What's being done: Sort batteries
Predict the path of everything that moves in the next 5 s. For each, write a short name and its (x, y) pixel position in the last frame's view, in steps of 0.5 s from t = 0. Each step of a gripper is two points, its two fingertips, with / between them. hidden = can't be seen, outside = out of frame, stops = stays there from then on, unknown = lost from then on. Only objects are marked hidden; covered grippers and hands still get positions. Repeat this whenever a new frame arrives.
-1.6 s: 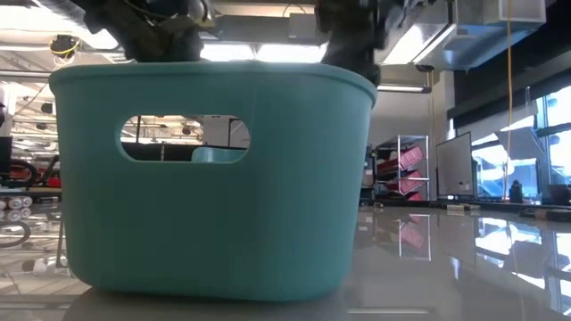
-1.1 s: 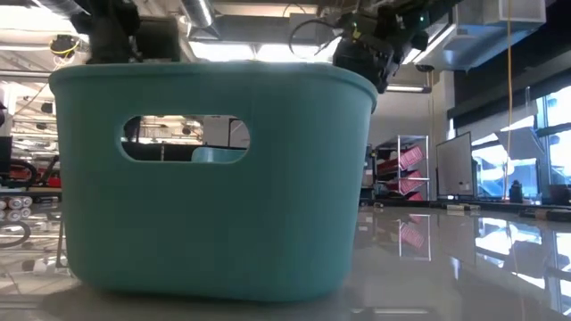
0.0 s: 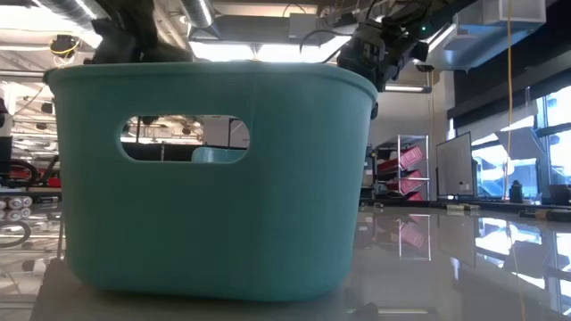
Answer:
copper and black battery: (30, 202) (30, 202) (30, 202) (30, 202) (30, 202) (40, 202) (42, 202) (42, 202) (46, 202) (51, 201) hidden
robot's left gripper: (78, 163)/(67, 159) (58, 185)/(43, 181) (49, 187)/(33, 184) (70, 178)/(49, 175) (24, 189)/(3, 185) (16, 200)/outside (30, 205)/(8, 202) (32, 204)/(12, 202) (30, 206)/(21, 205) (29, 206)/(25, 205) (78, 193)/(75, 193)

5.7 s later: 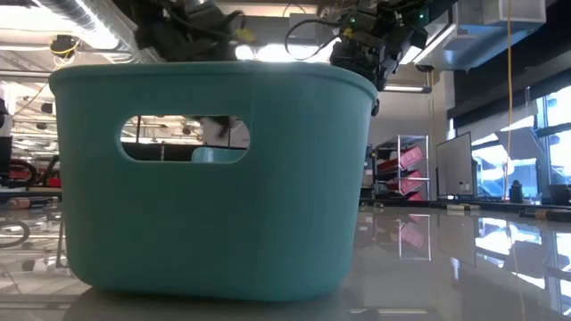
copper and black battery: (28, 202) (28, 202) (28, 202) (28, 202) (28, 202) (28, 202) (29, 203) hidden hidden (240, 135) hidden
robot's left gripper: (232, 127)/(231, 124) (270, 134)/(271, 129) (271, 137)/(272, 126) (172, 131)/(172, 122) (45, 168)/(56, 170) (14, 193)/(30, 197) (20, 208)/(38, 212) (33, 211)/(37, 212) (131, 188)/(135, 188) (249, 138)/(252, 135) (278, 157)/(282, 152)
robot's right gripper: (338, 110)/(339, 118) (347, 120)/(349, 127) (347, 120)/(349, 126) (347, 120)/(348, 126) (341, 117)/(342, 123) (341, 116)/(342, 123) (346, 118)/(346, 124) (346, 118)/(346, 124) (345, 118)/(346, 125) (357, 129)/(361, 135) (359, 132)/(363, 136)

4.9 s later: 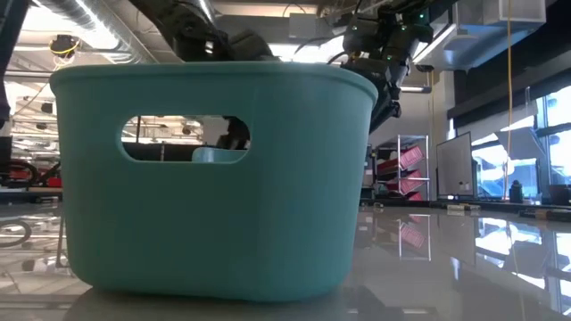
robot's left gripper: (280, 151)/(282, 147) (280, 155)/(287, 143) (241, 144)/(248, 133) (215, 155)/(221, 148) (218, 148)/(224, 143) (196, 128)/(204, 124) (180, 131)/(189, 126) stops
robot's right gripper: (359, 132)/(363, 136) (358, 131)/(362, 136) (355, 130)/(358, 134) (367, 139)/(371, 141) (373, 142)/(379, 145) (372, 150)/(378, 152) (377, 155)/(385, 157) (381, 177)/(390, 178) (376, 192)/(384, 193) (380, 208)/(388, 208) (385, 212)/(387, 212)

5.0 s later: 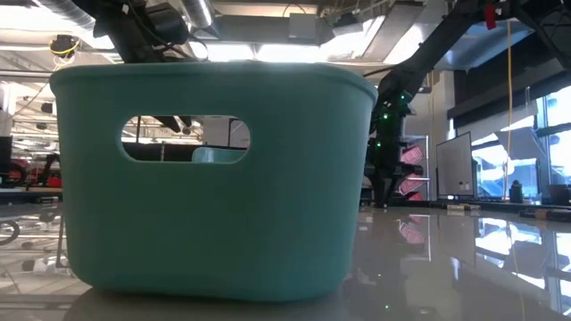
small black battery: (382, 205) (382, 186) hidden hidden (256, 19) (259, 20) (259, 21) (260, 24) (261, 23) (260, 21) (237, 51)
robot's left gripper: (179, 131)/(188, 126) (179, 114)/(188, 108) (194, 91)/(198, 82) (221, 30)/(218, 12) (228, 40)/(226, 22) (254, 31)/(253, 13) (262, 33)/(261, 15) (271, 30)/(270, 12) (270, 26)/(270, 23) (271, 30)/(271, 26) (240, 60)/(240, 57)
robot's right gripper: (385, 212)/(387, 212) (379, 186)/(380, 186) (334, 127)/(335, 128) (261, 24)/(261, 27) (262, 25)/(262, 27) (262, 24)/(263, 26) (263, 28)/(264, 30) (264, 32)/(265, 35) (264, 32)/(265, 34) (264, 18)/(266, 40) (297, 48)/(301, 73)

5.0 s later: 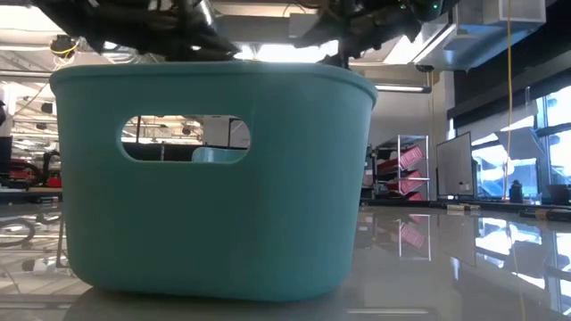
robot's left gripper: (240, 60)/(240, 57) outside outside outside outside outside outside (28, 100)/(31, 99) (60, 133)/(62, 128) outside outside
robot's right gripper: (297, 48)/(301, 73) (302, 58)/(306, 81) (304, 65)/(309, 85) (306, 67)/(311, 88) (307, 68)/(311, 88) (306, 67)/(310, 86) (313, 77)/(317, 95) (317, 85)/(323, 103) (314, 86)/(323, 104) (314, 86)/(324, 105) (319, 88)/(327, 108)

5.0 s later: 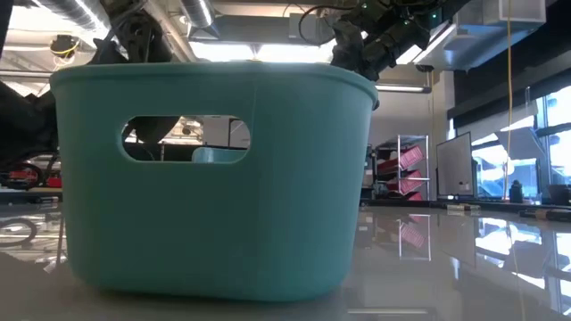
silver-ended battery: hidden hidden hidden hidden hidden (13, 205) (27, 205) hidden hidden hidden hidden
robot's left gripper: outside outside (10, 194)/outside (11, 198)/outside outside outside (55, 192)/(53, 193) (78, 127)/(76, 125) outside outside outside

